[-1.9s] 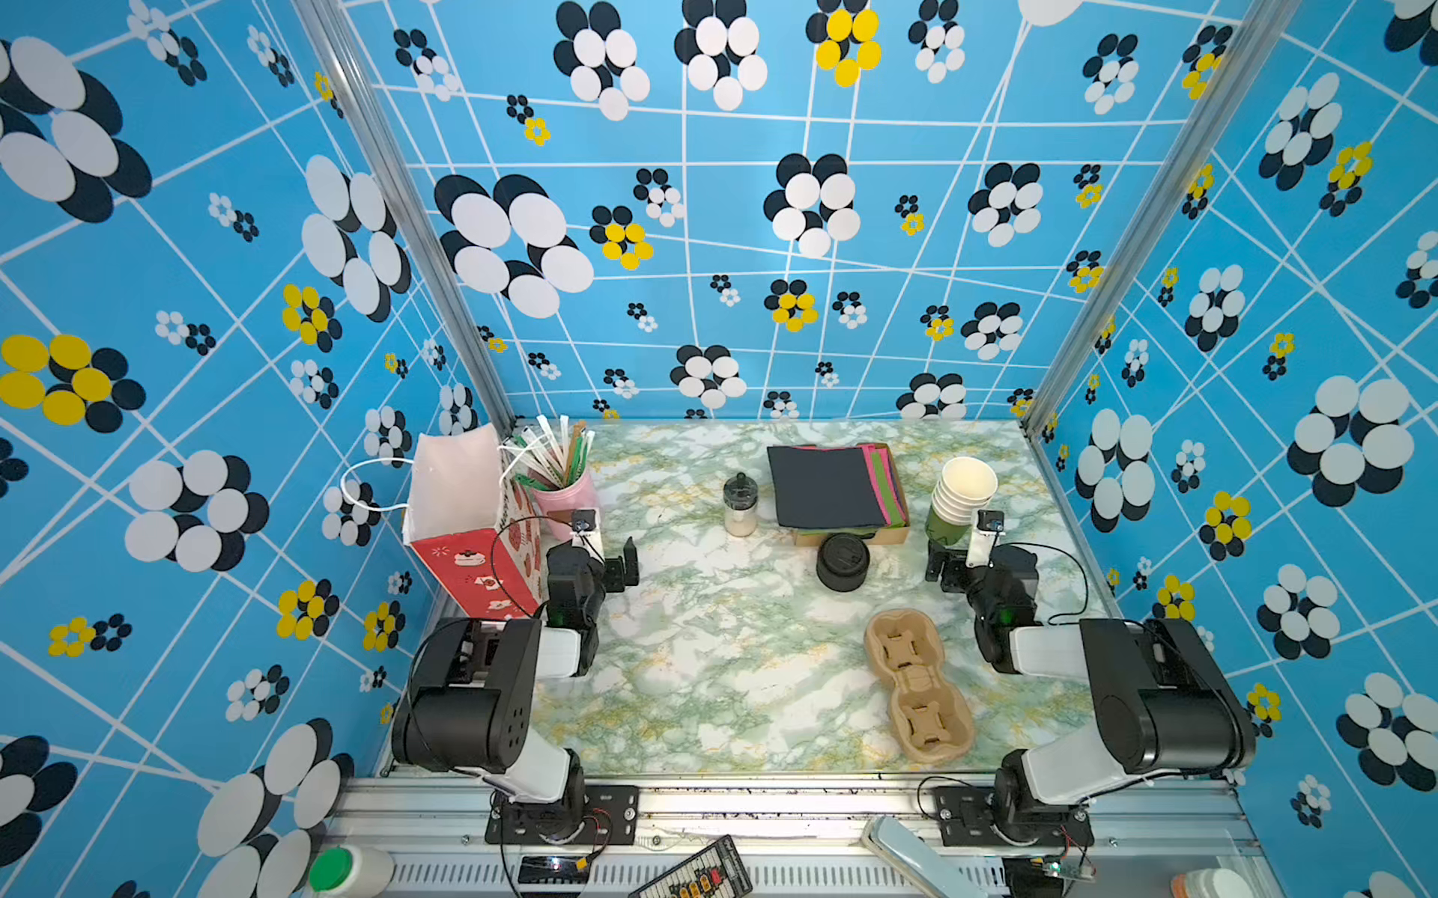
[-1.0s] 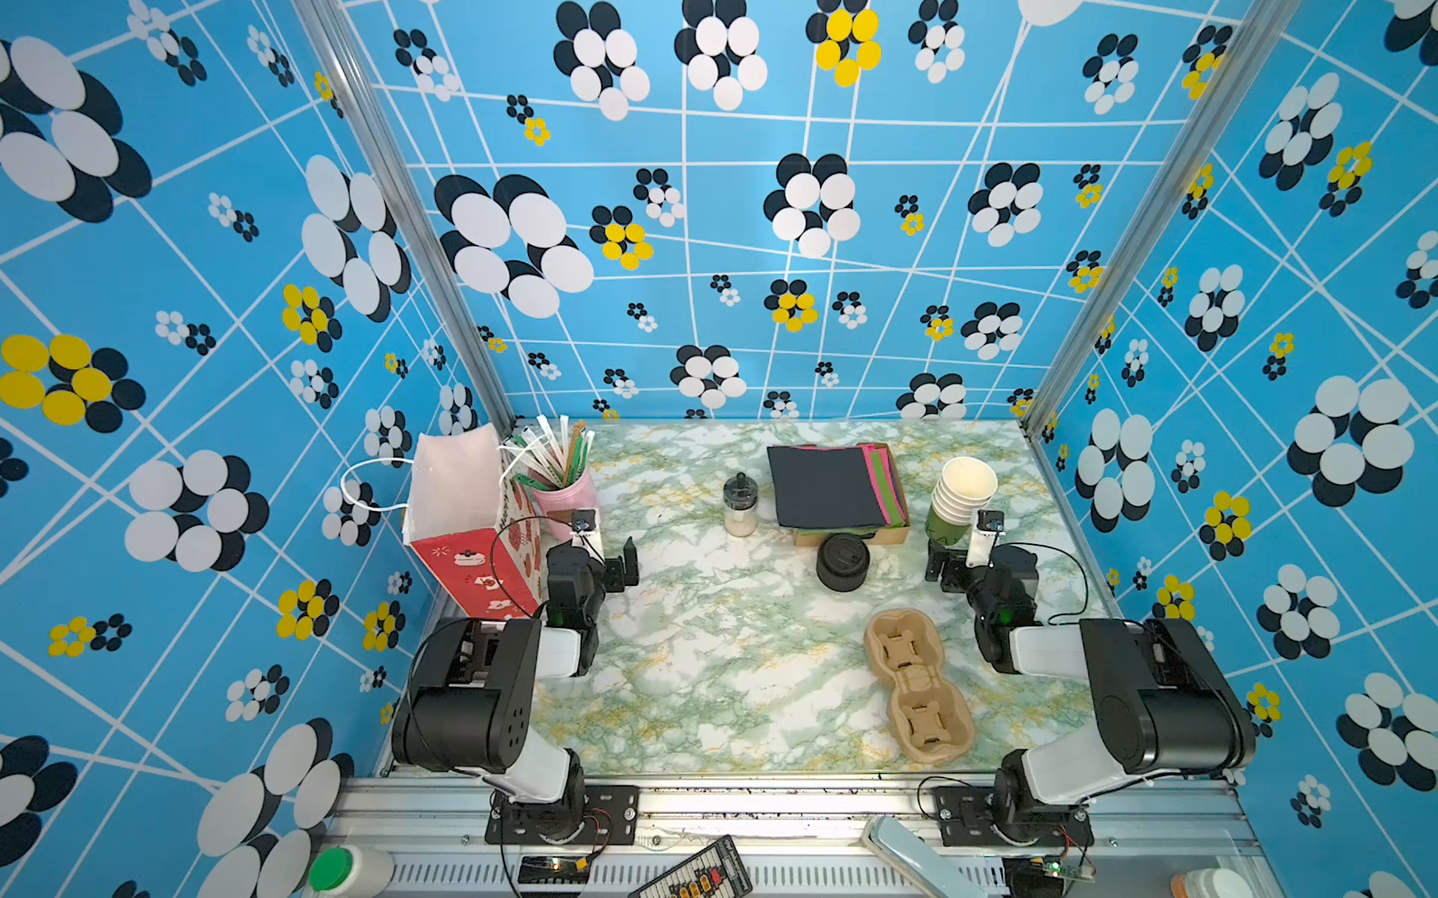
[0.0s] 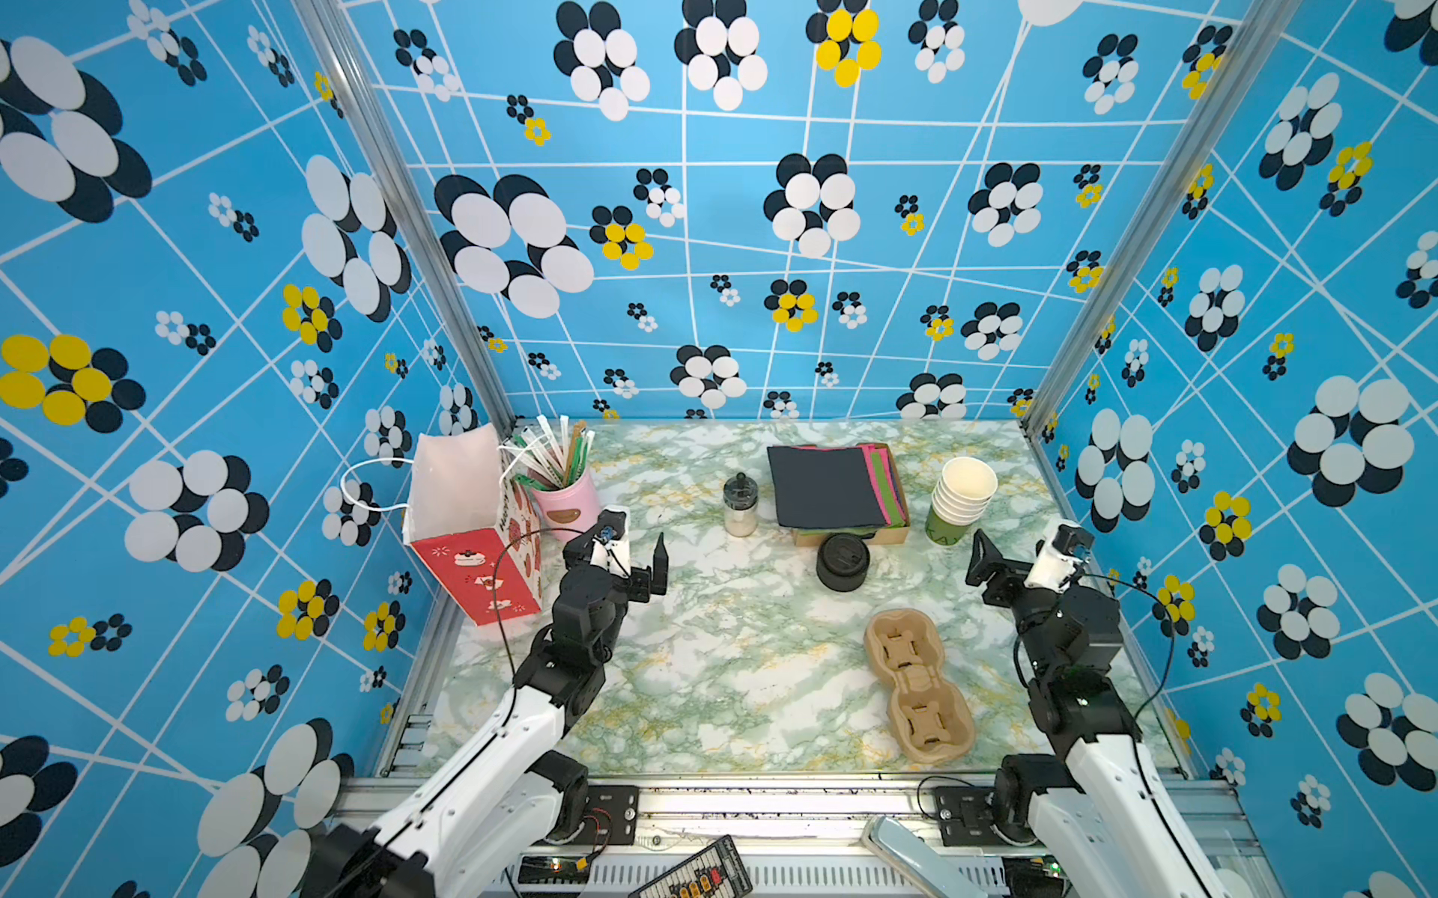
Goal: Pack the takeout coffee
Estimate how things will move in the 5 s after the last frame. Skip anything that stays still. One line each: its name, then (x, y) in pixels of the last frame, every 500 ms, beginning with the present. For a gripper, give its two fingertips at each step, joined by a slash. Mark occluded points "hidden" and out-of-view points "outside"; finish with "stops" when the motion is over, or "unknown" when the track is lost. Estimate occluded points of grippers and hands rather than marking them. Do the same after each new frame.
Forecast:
white paper cup: (964, 487) (964, 487) (964, 487) (964, 487) (964, 487) (962, 484) (960, 480) (959, 474) (927, 483) (865, 510) (784, 563)
robot's left gripper: (599, 523)/(660, 533) (618, 525)/(680, 545) (659, 550)/(711, 573) (664, 553)/(715, 573) (668, 551)/(718, 570) (669, 552)/(719, 570) (673, 553)/(722, 570) (703, 542)/(750, 558) (710, 538)/(758, 555) (690, 543)/(741, 562) (675, 567)/(726, 579)
robot's right gripper: (978, 532)/(1037, 543) (1009, 456)/(1056, 473) (988, 454)/(1016, 463) (985, 467)/(1003, 472) (985, 475)/(998, 478) (991, 481)/(994, 482) (990, 478)/(991, 478) (990, 472)/(991, 472) (1008, 447)/(1009, 447) (935, 467)/(936, 467) (806, 548)/(807, 547)

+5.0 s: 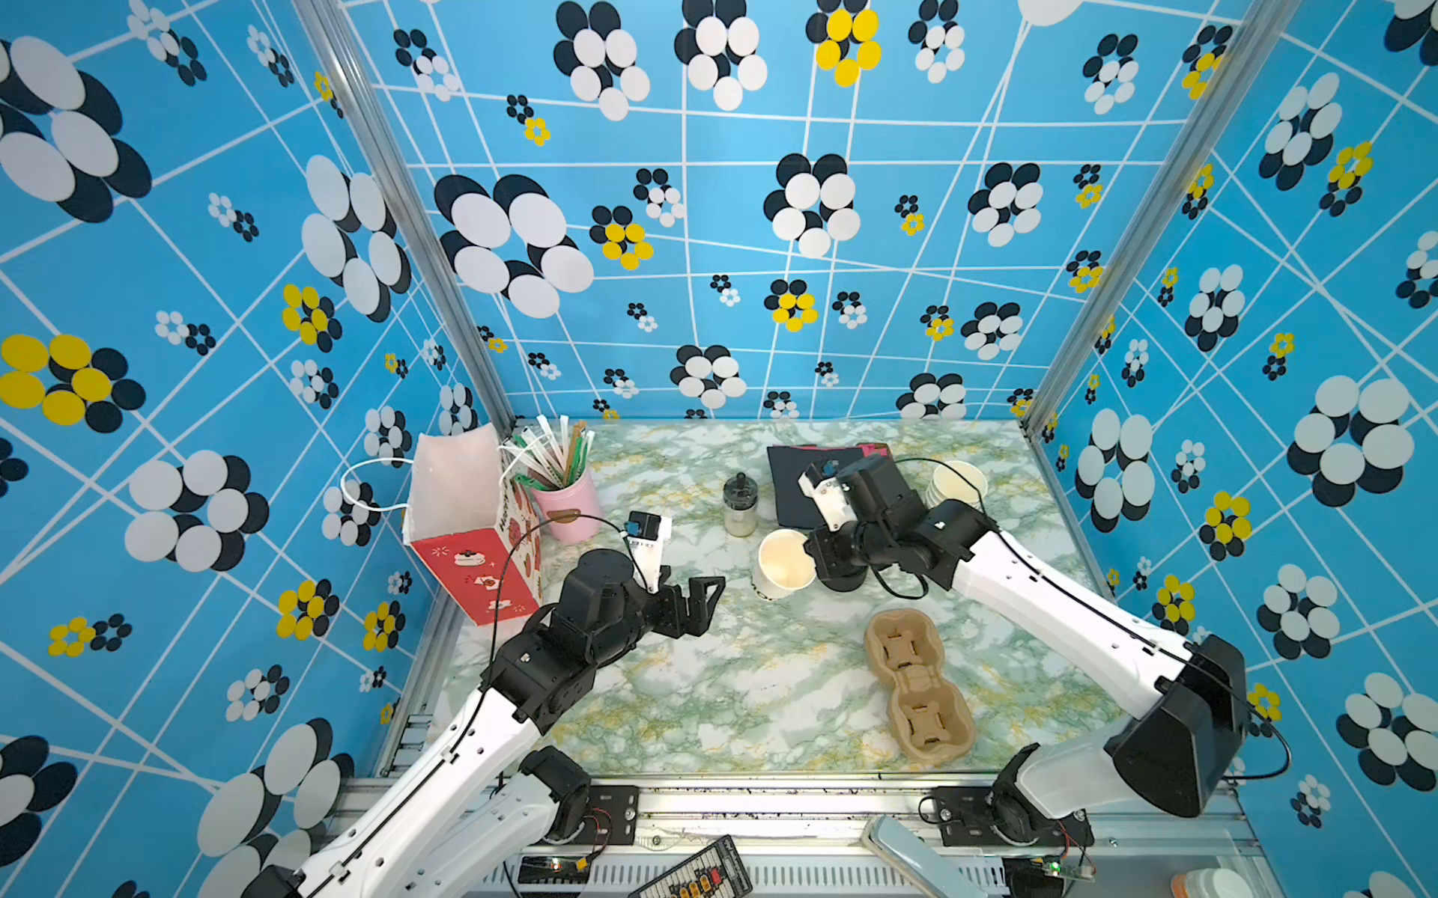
white paper cup: (784, 563) (766, 597) (759, 612) stops
robot's right gripper: (806, 548)/(807, 547) (778, 586)/(779, 585) (776, 597)/(782, 594) (765, 579)/(793, 561) (820, 549)/(870, 524) (827, 559)/(870, 537) (826, 561)/(865, 542) (826, 557)/(867, 537) (823, 557)/(862, 537) stops

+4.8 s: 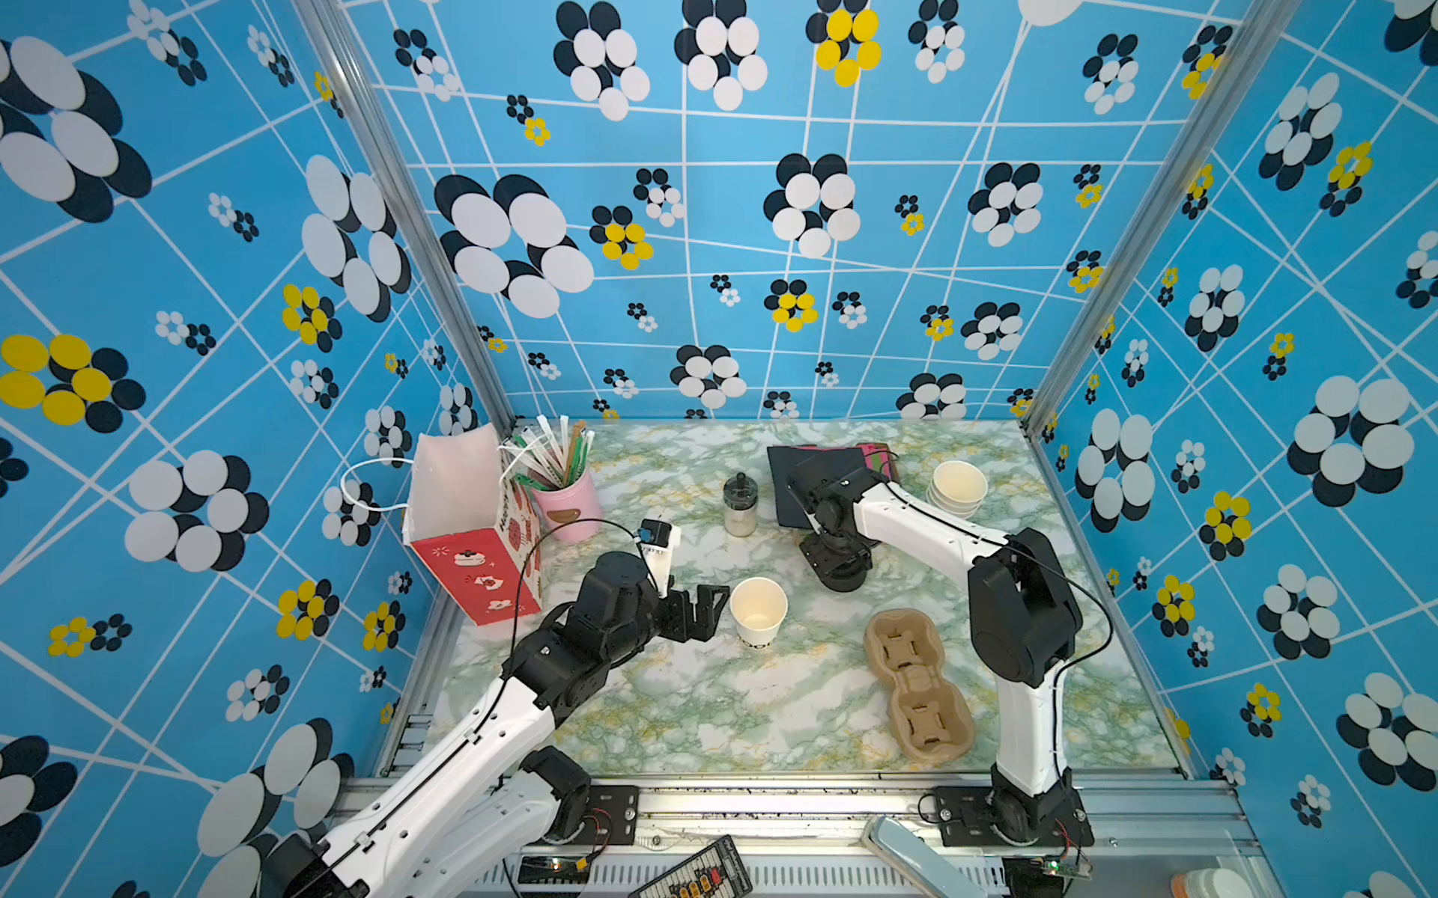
black cup lid: (843, 555) (843, 555) (843, 555) (843, 555) (847, 558) (851, 559) (855, 561) (860, 563) (855, 555) (834, 538) (800, 566)
robot's right gripper: (823, 565)/(859, 543) (826, 565)/(857, 545) (828, 553)/(860, 533) (826, 557)/(858, 540) (833, 567)/(865, 549) (835, 566)/(866, 546) (842, 567)/(872, 546) (846, 562)/(876, 541) (840, 561)/(872, 542) (810, 548)/(843, 529) (771, 593)/(799, 568)

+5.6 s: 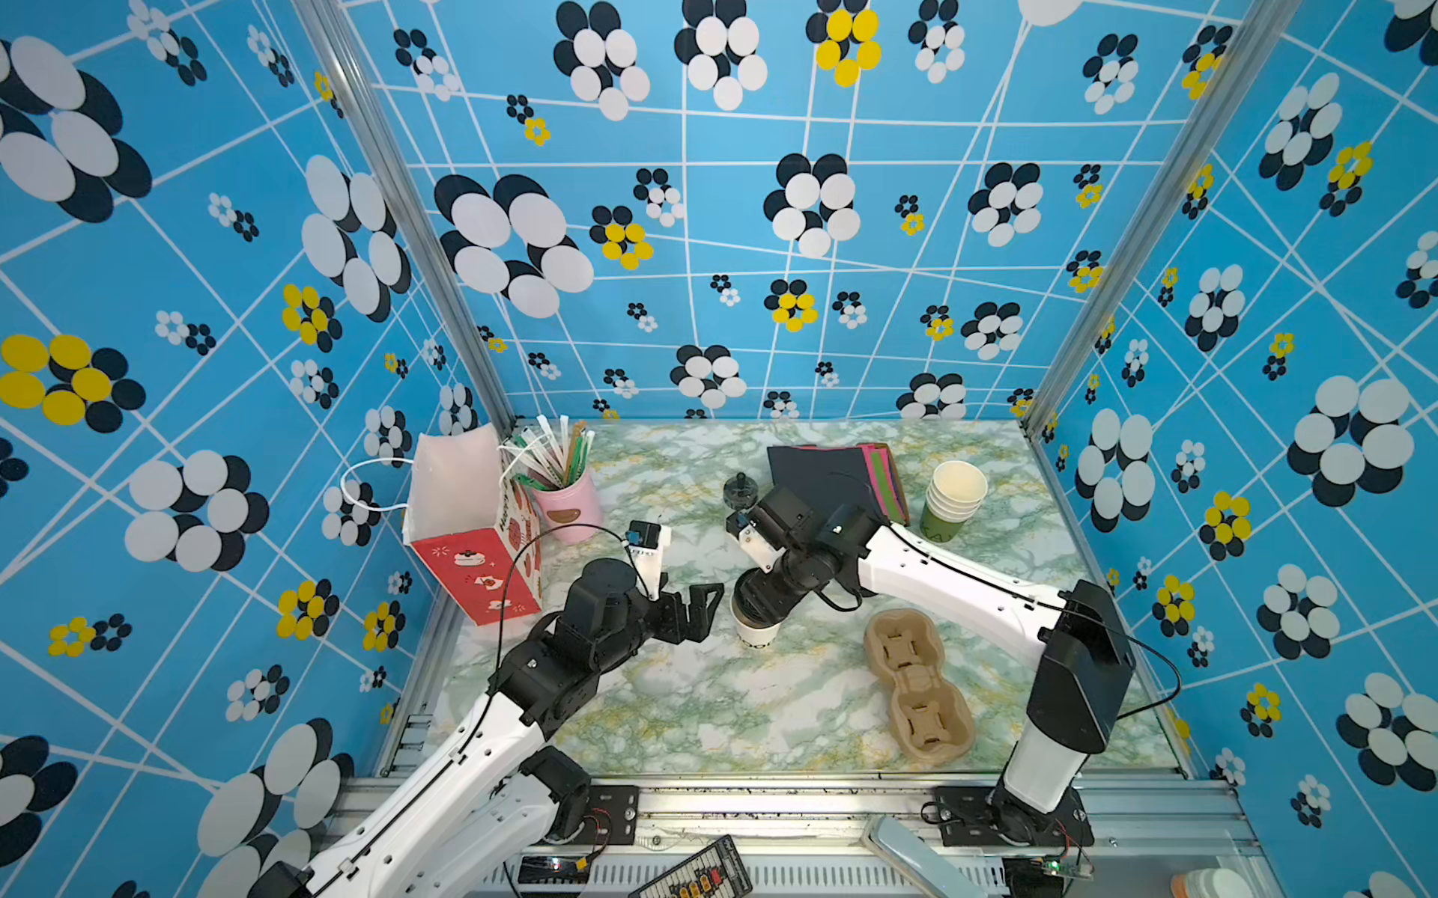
robot's left gripper: (672, 573)/(724, 585) (670, 574)/(723, 586) (670, 579)/(722, 589) (674, 584)/(723, 592) (682, 589)/(726, 594) (676, 591)/(714, 591) (691, 597)/(722, 596) (703, 602)/(728, 600) (708, 606)/(729, 604) stops

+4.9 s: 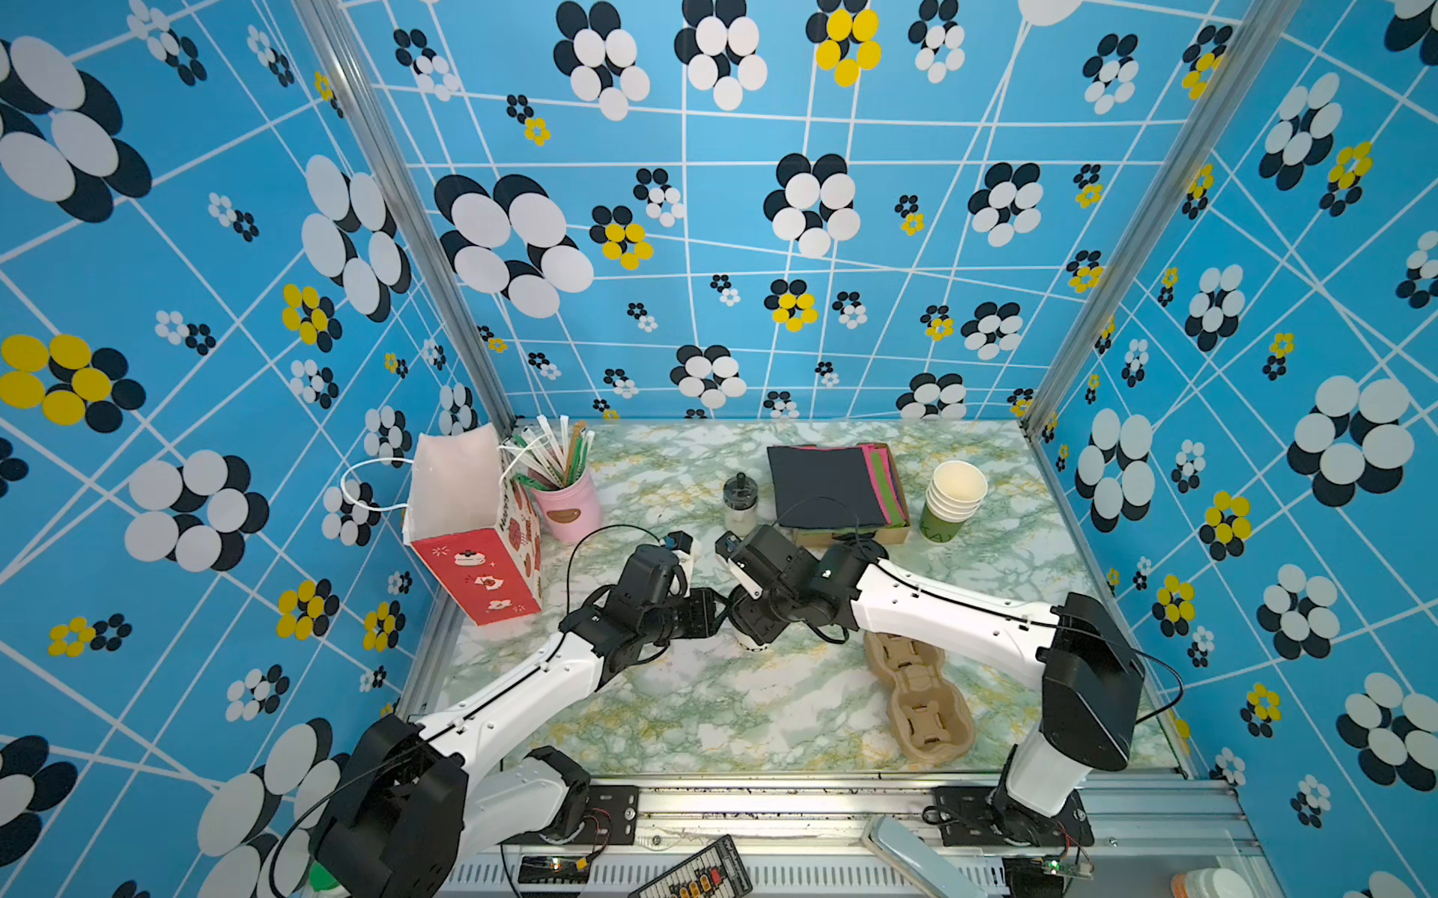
robot's right gripper: (741, 625)/(768, 598) (741, 625)/(768, 597) (741, 625)/(768, 597) (741, 625)/(768, 597) (741, 624)/(768, 596) (741, 623)/(768, 595) (744, 624)/(771, 596) (747, 627)/(780, 596) (750, 626)/(785, 592) (767, 621)/(807, 585) (778, 614)/(820, 580)

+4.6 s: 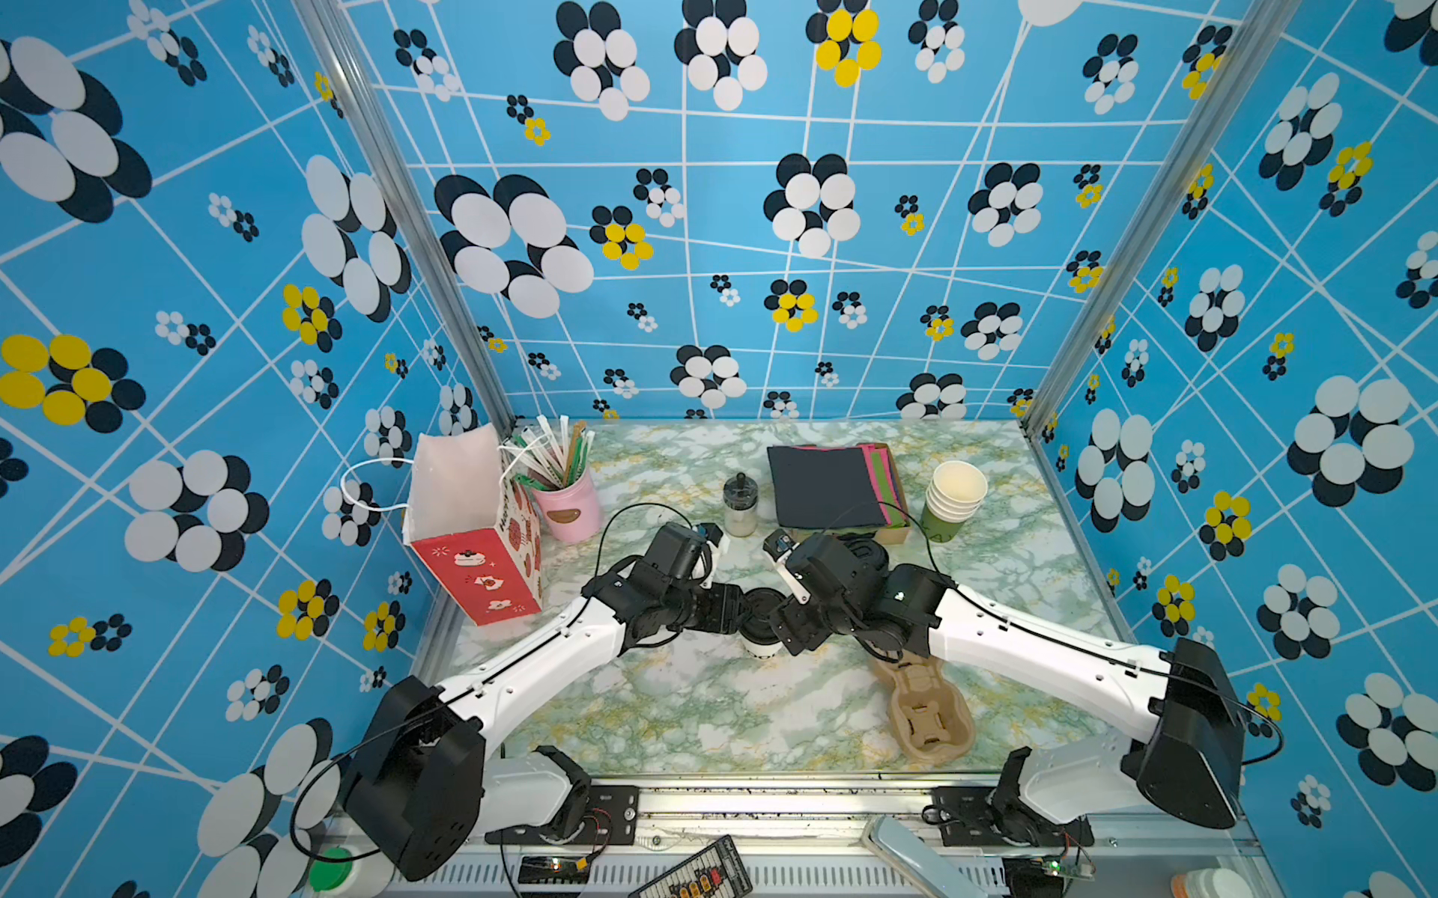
robot's right gripper: (771, 621)/(812, 585) (779, 612)/(822, 579) (781, 611)/(824, 580) (783, 603)/(826, 576) (798, 589)/(818, 583) (792, 605)/(806, 602) stops

